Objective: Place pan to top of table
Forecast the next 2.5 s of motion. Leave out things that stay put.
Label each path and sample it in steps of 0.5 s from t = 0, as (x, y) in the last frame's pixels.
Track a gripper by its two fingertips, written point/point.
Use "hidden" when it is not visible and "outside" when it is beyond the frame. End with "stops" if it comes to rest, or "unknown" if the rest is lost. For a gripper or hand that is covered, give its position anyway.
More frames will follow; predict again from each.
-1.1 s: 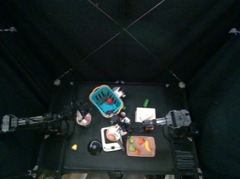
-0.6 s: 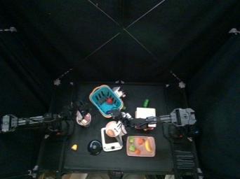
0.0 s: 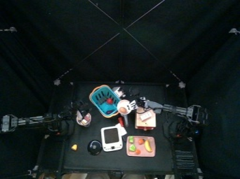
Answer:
pink toy pan with grey handle: (124, 109) (130, 101) (133, 98) (134, 97) stops
brown egg: (123, 110) (132, 103) (136, 100) (137, 99) (135, 99) (133, 99)
robot's right gripper: (129, 103)/(130, 103) (137, 97)/(137, 97) (140, 95)/(140, 95) (141, 95)/(142, 95) (139, 96)/(143, 96) (139, 95)/(143, 96)

